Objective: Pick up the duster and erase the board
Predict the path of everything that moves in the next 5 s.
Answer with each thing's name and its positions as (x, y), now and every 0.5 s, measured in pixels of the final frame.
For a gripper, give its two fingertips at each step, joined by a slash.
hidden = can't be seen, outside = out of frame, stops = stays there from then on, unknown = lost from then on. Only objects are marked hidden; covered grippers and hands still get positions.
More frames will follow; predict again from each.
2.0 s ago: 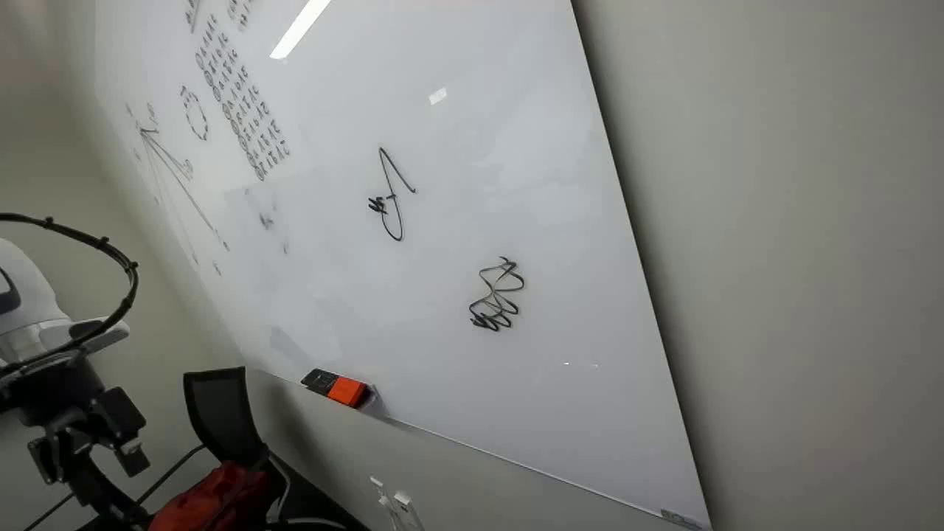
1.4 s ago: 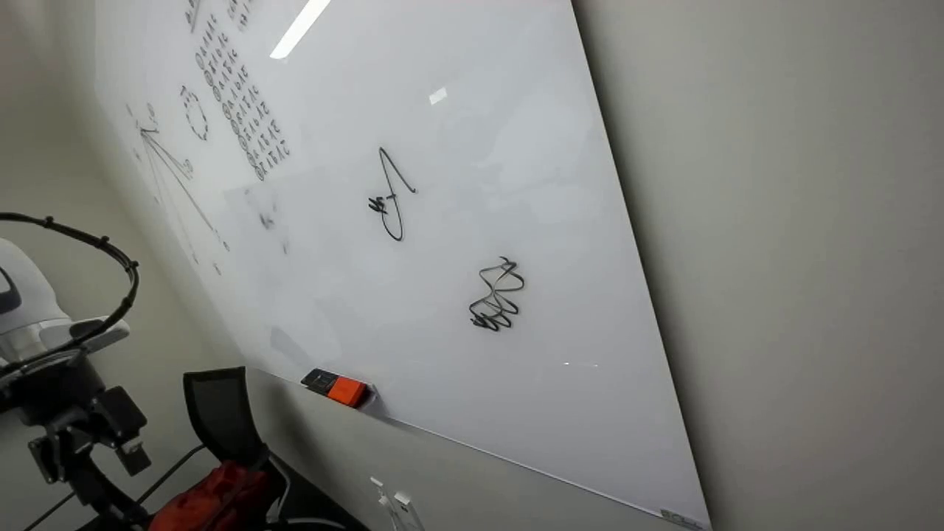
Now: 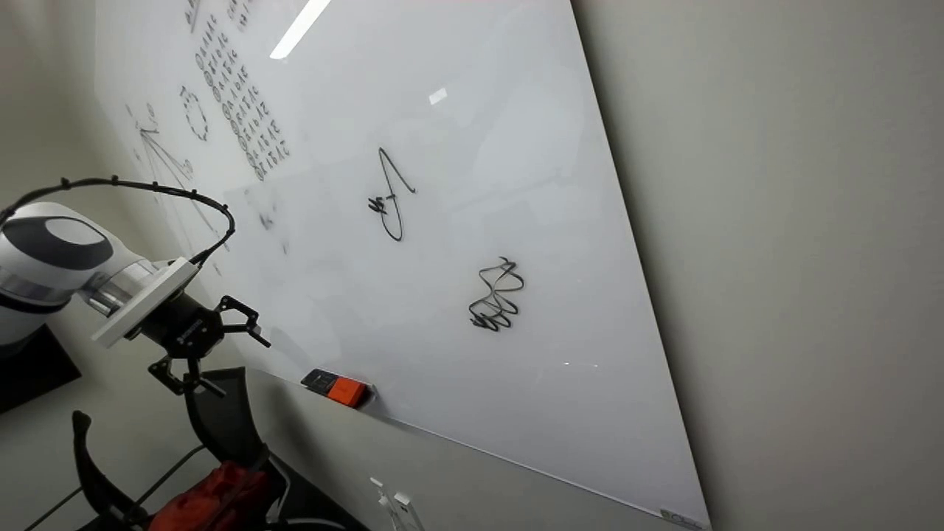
gripper: (269, 347)/(228, 392) (277, 343)/(243, 389) (311, 370)/(286, 415) (315, 380)/(300, 425) (318, 376)/(303, 421) (322, 365)/(305, 407) (328, 369)/(306, 409) (335, 370)/(314, 408) (337, 369)/(315, 407) (341, 373)/(322, 402) (343, 370)/(323, 401)

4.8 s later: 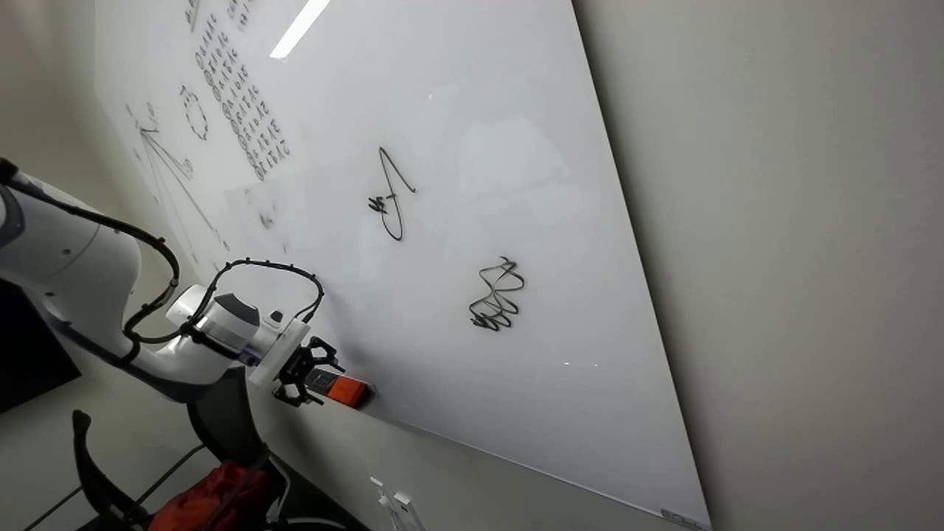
orange duster: (350, 392) (350, 392) (350, 392) (350, 392) (350, 392) (349, 392) (342, 388) (327, 377) (313, 366) (310, 349) (307, 332)
gripper: (343, 371)/(324, 401) (345, 366)/(323, 400) (351, 368)/(330, 401) (352, 372)/(331, 405) (353, 376)/(333, 409) (353, 381)/(341, 402) (352, 380)/(340, 402) (334, 361)/(322, 383) (317, 349)/(308, 374) (304, 319)/(304, 346) (306, 315)/(306, 343)

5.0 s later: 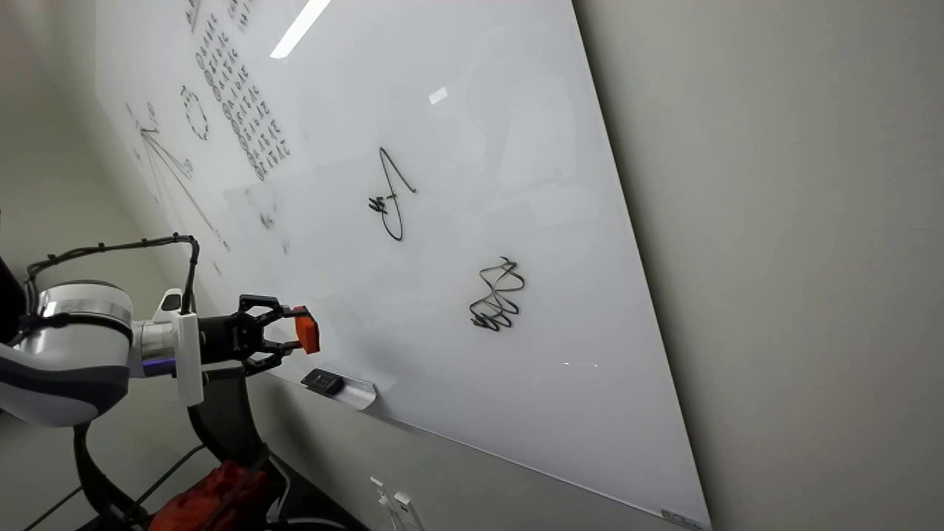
orange duster: (307, 332) (327, 282) (340, 253) (345, 244) (348, 208) (356, 162) (369, 146) (372, 188) (379, 233) (378, 218) (370, 179)
gripper: (306, 315)/(306, 343) (325, 268)/(330, 298) (336, 233)/(343, 266) (338, 234)/(345, 266) (344, 198)/(353, 233) (341, 142)/(354, 181) (360, 130)/(370, 169) (364, 174)/(368, 210) (376, 227)/(378, 261) (378, 226)/(384, 260) (363, 166)/(373, 203)

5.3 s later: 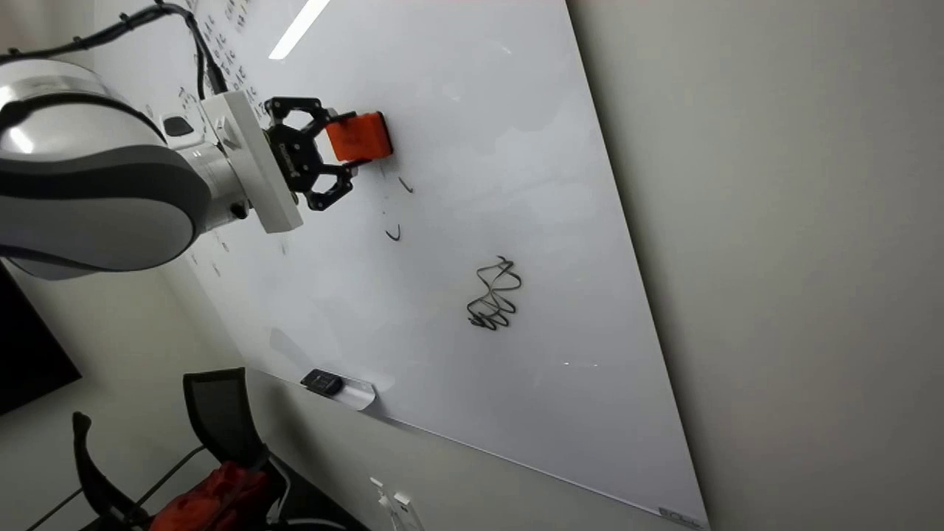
orange duster: (360, 139) (365, 144) (383, 192) (402, 258) (397, 263) (380, 232) (342, 174) (363, 196) (385, 227) (376, 241) (348, 286)
gripper: (352, 121)/(366, 160) (358, 124)/(371, 163) (382, 180)/(390, 216) (396, 231)/(401, 265) (411, 286)/(413, 319) (377, 221)/(386, 254) (333, 157)/(347, 190) (355, 176)/(367, 210) (380, 210)/(389, 243) (369, 222)/(376, 253) (346, 274)/(349, 303)

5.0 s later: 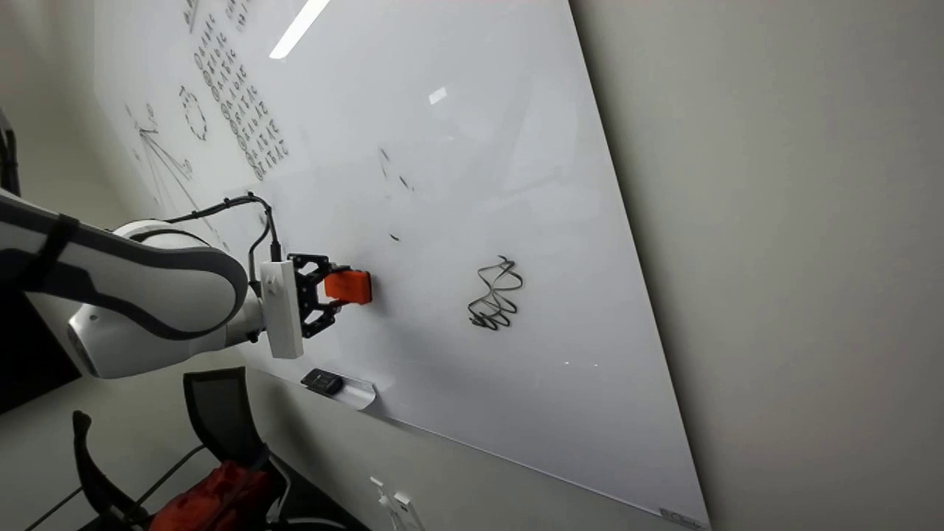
orange duster: (348, 286) (345, 345) (340, 348) (325, 360) (339, 389) (336, 395) (333, 387) (333, 383) (341, 385) (345, 390) (347, 391)
gripper: (346, 274)/(349, 303) (345, 331)/(342, 360) (341, 336)/(336, 365) (328, 346)/(317, 370) (353, 388)/(342, 411) (335, 382)/(327, 405) (336, 380)/(328, 403) (337, 369)/(329, 392) (345, 374)/(337, 396) (346, 371)/(335, 400) (341, 366)/(327, 402)

